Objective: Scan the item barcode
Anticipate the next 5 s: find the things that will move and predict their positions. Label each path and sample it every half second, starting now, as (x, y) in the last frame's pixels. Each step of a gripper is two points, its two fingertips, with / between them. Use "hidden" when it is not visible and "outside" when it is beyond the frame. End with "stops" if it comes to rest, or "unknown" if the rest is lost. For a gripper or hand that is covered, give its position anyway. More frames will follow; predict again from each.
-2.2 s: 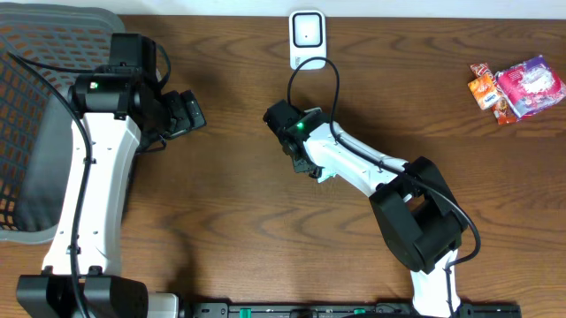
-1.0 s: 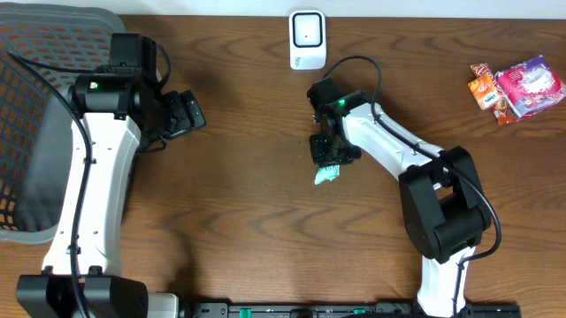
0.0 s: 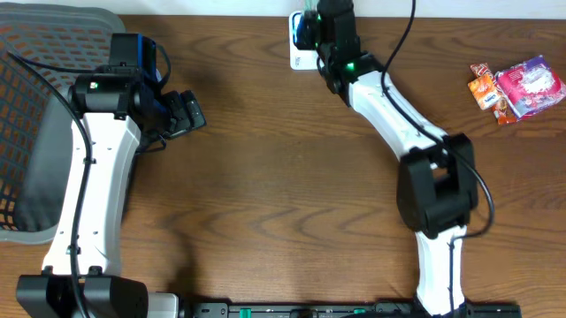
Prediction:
teal snack packet: (309, 14) (364, 32) (481, 105) (471, 107) (464, 109) stops
robot's right gripper: (310, 16)/(311, 16) (390, 30)/(390, 30) (487, 77)/(507, 80) (491, 69)/(542, 91) (429, 122)/(485, 137) (397, 178)/(447, 188) (398, 178)/(447, 188) (407, 180)/(452, 184) (399, 180)/(445, 172) (392, 185)/(438, 173) (397, 184)/(445, 176)

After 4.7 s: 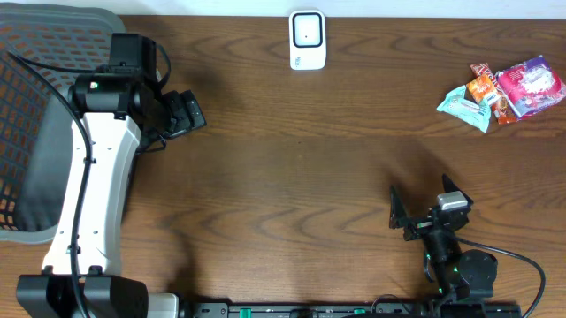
robot's left gripper: (152, 138)/(196, 120) (152, 138)/(196, 120) (152, 138)/(196, 120) (152, 138)/(196, 120) (152, 138)/(196, 120) (152, 138)/(196, 120) (155, 144)/(199, 126) (173, 182)/(212, 169) (169, 172)/(210, 169) (158, 163)/(205, 168) (150, 167)/(199, 171)
robot's right gripper: (392, 186)/(439, 175) (399, 183)/(447, 176) (408, 180)/(456, 178) stops

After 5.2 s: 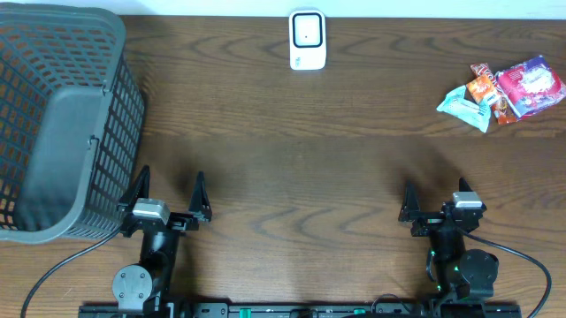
robot's left gripper: (148, 166)/(198, 171) (159, 176)/(205, 180) (150, 181)/(197, 181) stops

